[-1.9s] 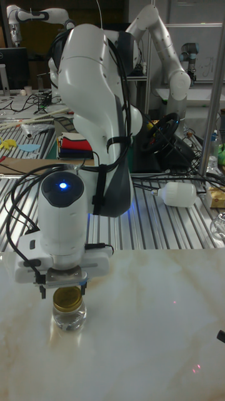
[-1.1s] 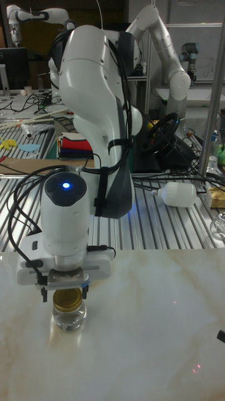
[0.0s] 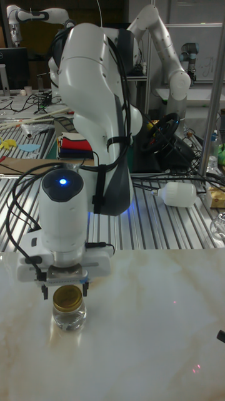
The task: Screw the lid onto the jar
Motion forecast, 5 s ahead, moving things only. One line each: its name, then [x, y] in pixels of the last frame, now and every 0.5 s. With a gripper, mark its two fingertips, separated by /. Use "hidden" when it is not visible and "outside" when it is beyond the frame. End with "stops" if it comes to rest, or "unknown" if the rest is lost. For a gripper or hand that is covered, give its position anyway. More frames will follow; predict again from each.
robot gripper: [46, 298]/[85, 295] [47, 299]/[85, 297] [47, 301]/[86, 298] [48, 302]/[86, 298] [49, 302]/[85, 299] [51, 302]/[83, 299] [51, 301]/[83, 300] [52, 300]/[83, 301] [52, 299]/[82, 303] [53, 296]/[82, 305] [54, 295]/[81, 307]

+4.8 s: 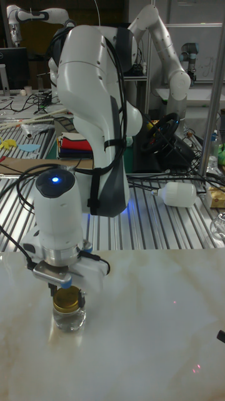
robot gripper: [53, 295]/[81, 306] [56, 294]/[80, 308] [58, 293]/[79, 310] [61, 293]/[78, 312] [63, 292]/[77, 314] [64, 291]/[77, 315] [61, 289]/[80, 313] [57, 288]/[84, 310] [55, 292]/[87, 309] [54, 297]/[89, 308] [51, 302]/[89, 308]

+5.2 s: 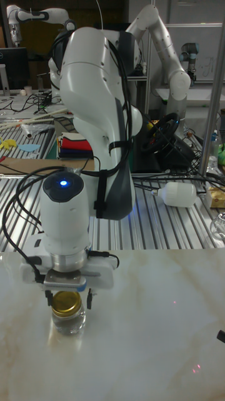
gold metal lid: [66, 303] [64, 302] [63, 301] stops
clear glass jar: [68, 318] [66, 317] [65, 316] stops
robot gripper: [50, 304]/[89, 308] [45, 308]/[85, 308] [43, 310]/[83, 308] [44, 309]/[84, 308] [42, 304]/[82, 303] [41, 301]/[80, 301] [41, 302]/[80, 301] [41, 303]/[80, 301] [43, 303]/[79, 301] [45, 303]/[78, 301] [46, 303]/[77, 302]

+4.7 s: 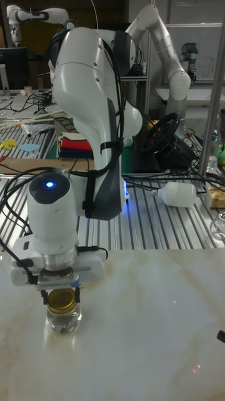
clear glass jar: [64, 316] [64, 316] [64, 316] [65, 316] [66, 317] [66, 318] [66, 318] [65, 319] [65, 320] [64, 320] [63, 321]
robot gripper: [46, 303]/[77, 301] [46, 303]/[78, 302] [46, 303]/[78, 302] [47, 301]/[78, 305] [50, 299]/[78, 308] [53, 297]/[77, 311] [55, 296]/[75, 313] [57, 296]/[71, 315] [60, 296]/[67, 318] [62, 295]/[63, 320] [64, 295]/[59, 322]

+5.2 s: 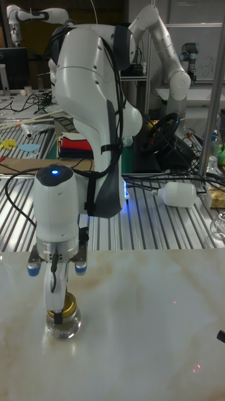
robot gripper: [64, 295]/[58, 323] [64, 290]/[61, 319] [64, 284]/[64, 316] [65, 284]/[65, 315] [71, 284]/[73, 316] [73, 279]/[82, 310] [71, 271]/[89, 299] [56, 265]/[80, 289] [47, 274]/[73, 296] [41, 285]/[68, 305] [41, 287]/[69, 307]

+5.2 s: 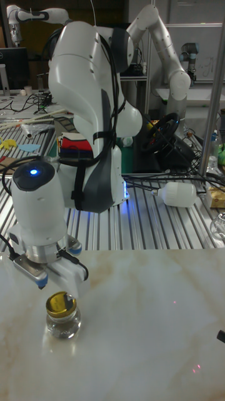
robot gripper: [42, 288]/[70, 308] [45, 289]/[73, 309] [47, 289]/[76, 309] [46, 294]/[79, 311] [45, 297]/[78, 314] [44, 301]/[78, 318] [44, 302]/[78, 318] [45, 300]/[79, 317] [47, 297]/[80, 313] [46, 298]/[80, 313] [45, 300]/[79, 313]

